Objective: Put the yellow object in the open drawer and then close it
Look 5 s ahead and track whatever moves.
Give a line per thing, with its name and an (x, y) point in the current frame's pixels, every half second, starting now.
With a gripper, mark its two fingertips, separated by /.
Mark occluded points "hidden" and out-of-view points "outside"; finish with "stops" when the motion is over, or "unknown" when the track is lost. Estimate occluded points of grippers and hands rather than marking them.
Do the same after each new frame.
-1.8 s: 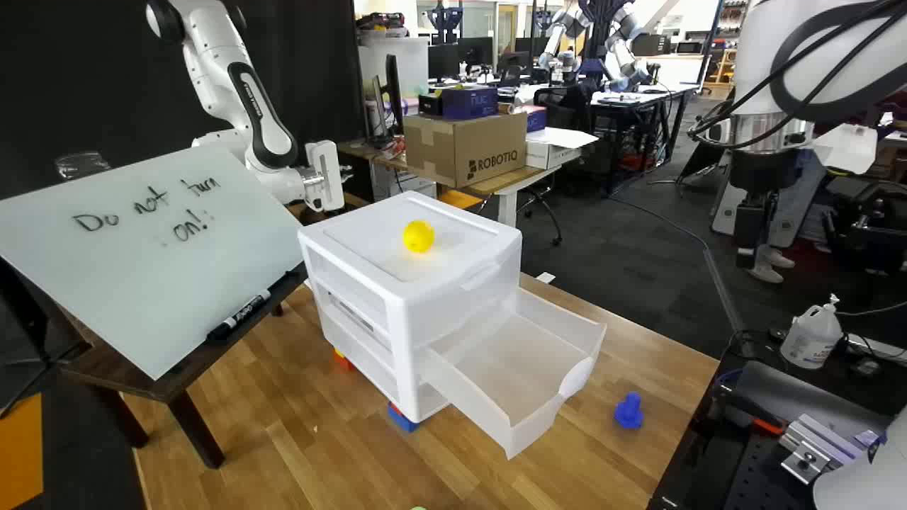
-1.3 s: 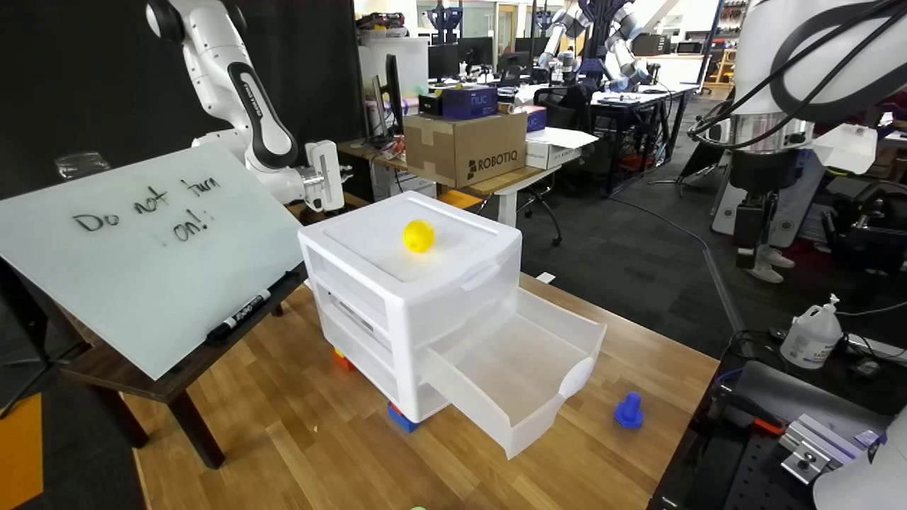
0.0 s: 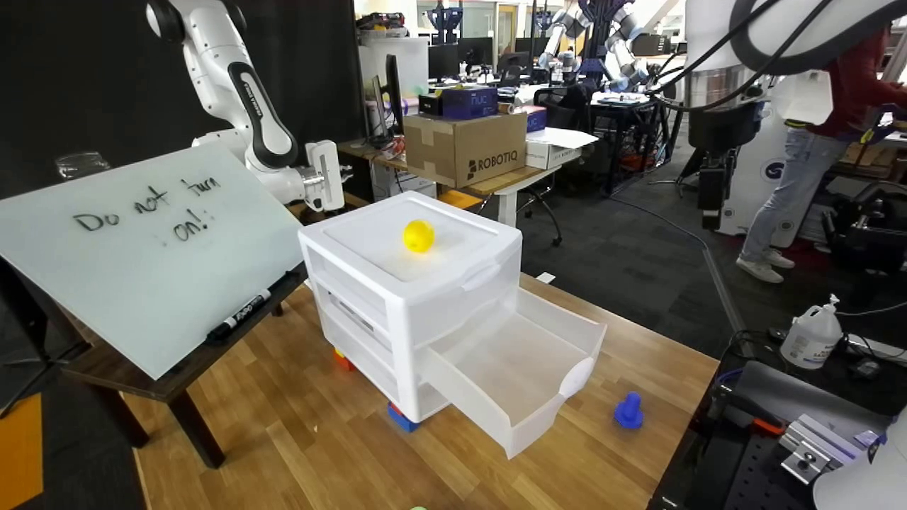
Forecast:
gripper: (719, 197)/(712, 225) (717, 198)/(710, 226) (674, 196)/(672, 227) (608, 190)/(607, 222) (611, 188)/(610, 220) (580, 207)/(583, 238) (520, 205)/(522, 235) (502, 206)/(505, 236) (502, 206)/(505, 236) (493, 203)/(494, 231) (456, 197)/(457, 223)

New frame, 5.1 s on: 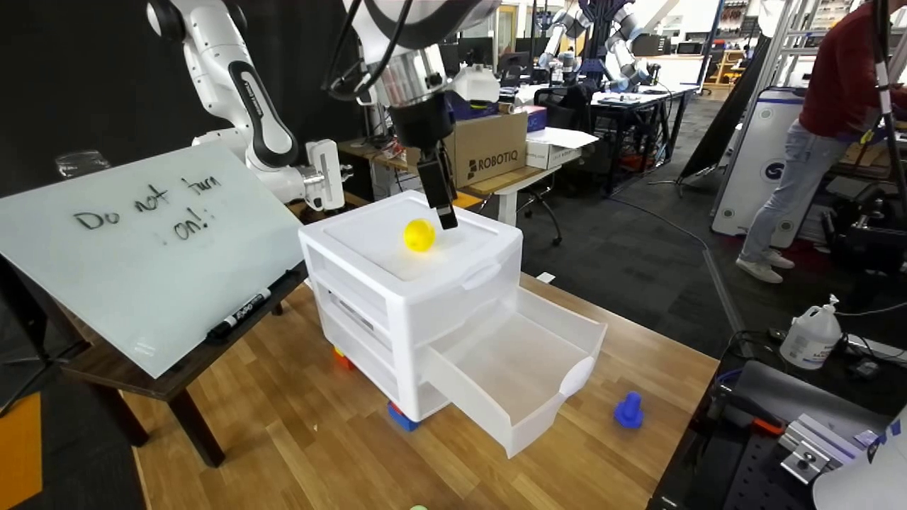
gripper: (449, 200)/(450, 226) (429, 202)/(432, 225) (427, 202)/(430, 224) (428, 202)/(430, 223) (418, 203)/(421, 223) (428, 205)/(431, 224) (434, 224)/(437, 243) (435, 224)/(438, 243) (429, 233)/(433, 253) (423, 230)/(426, 250) (425, 233)/(427, 246)

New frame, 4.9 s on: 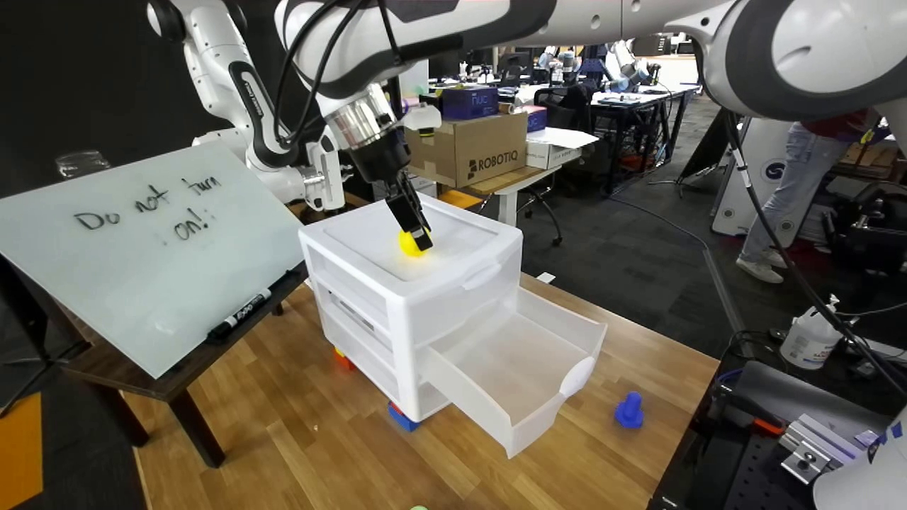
yellow toy lemon: (414, 241) (416, 239) (412, 235) (413, 219) (429, 227) (455, 263) (482, 281) (500, 359) (561, 366) stops
gripper: (425, 233)/(426, 247) (428, 232)/(430, 245) (424, 228)/(426, 241) (424, 211)/(426, 224) (441, 217)/(443, 234) (469, 251)/(469, 273) (496, 266)/(498, 292) (502, 268)/(505, 294) (504, 267)/(506, 293) (500, 258)/(503, 293) (503, 251)/(506, 295)

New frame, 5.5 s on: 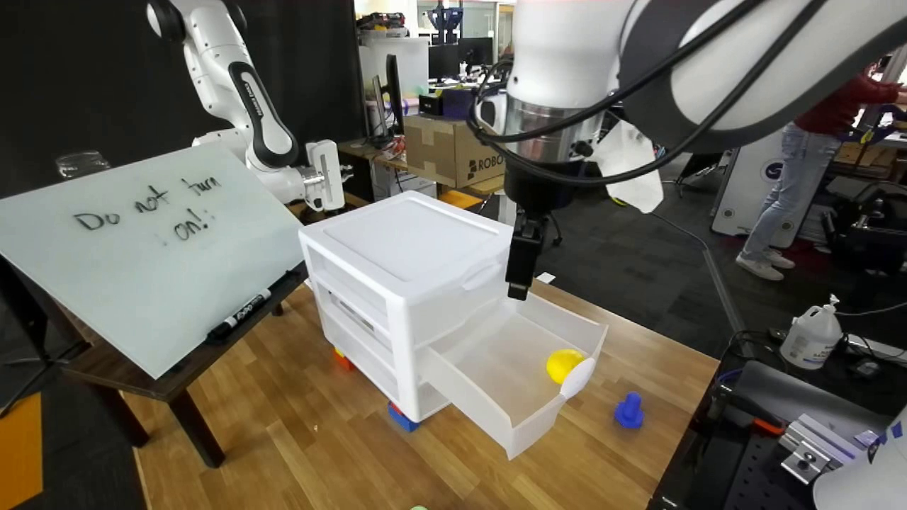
gripper: (526, 249)/(516, 293) (558, 258)/(535, 295) (559, 257)/(536, 293) (559, 256)/(536, 293) (576, 257)/(548, 290) (609, 253)/(573, 282) (652, 252)/(604, 274) (663, 236)/(609, 249) (663, 236)/(609, 249) (670, 235)/(615, 245) (684, 242)/(627, 246)

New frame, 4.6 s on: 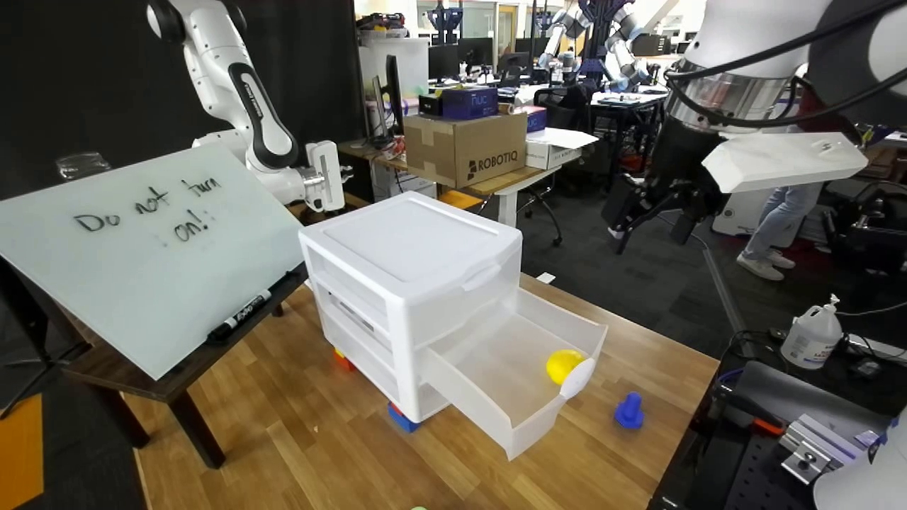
yellow toy lemon: (565, 367) (565, 367) (565, 367) (565, 367) (565, 367) (565, 367) (565, 367) (565, 367) (564, 365) (560, 361) (546, 352)
translucent white plastic drawer: (510, 366) (510, 366) (510, 366) (510, 366) (510, 366) (510, 366) (510, 366) (510, 366) (508, 364) (503, 361) (491, 352)
gripper: (672, 237)/(616, 247) (687, 243)/(630, 246) (695, 263)/(638, 267) (688, 281)/(634, 289) (684, 281)/(631, 289) (692, 299)/(639, 307) (696, 334)/(647, 347) (692, 347)/(645, 363) (691, 348)/(645, 364) (682, 352)/(638, 371) (659, 338)/(618, 359)

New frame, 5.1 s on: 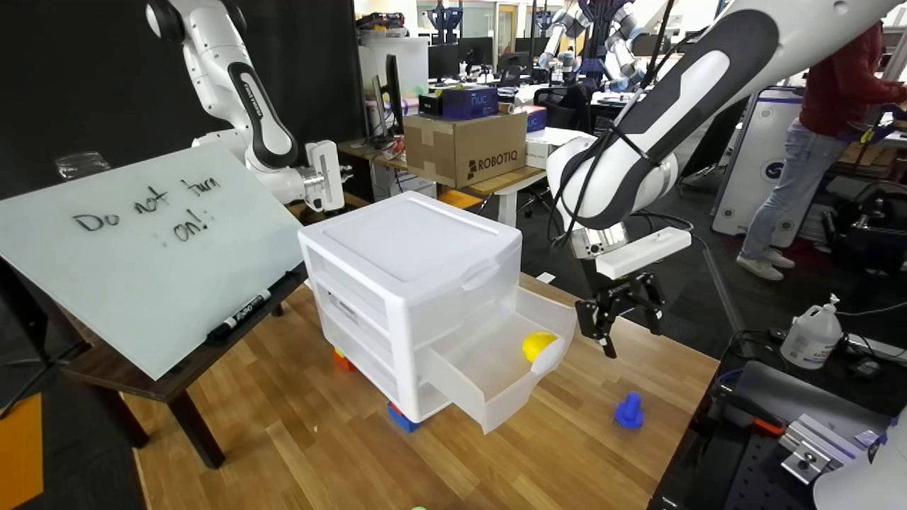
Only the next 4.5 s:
yellow toy lemon: (541, 348) (536, 345) (536, 344) (536, 344) (536, 344) (534, 344) (526, 343) (520, 341) stops
translucent white plastic drawer: (486, 348) (481, 345) (480, 344) (480, 344) (480, 344) (479, 343) (471, 340) (465, 336) stops
gripper: (654, 333)/(613, 355) (649, 333)/(610, 355) (662, 345)/(624, 370) (678, 363)/(642, 392) (678, 363)/(642, 393) (667, 367)/(643, 402) (667, 376)/(657, 413) (659, 368)/(655, 404) stops

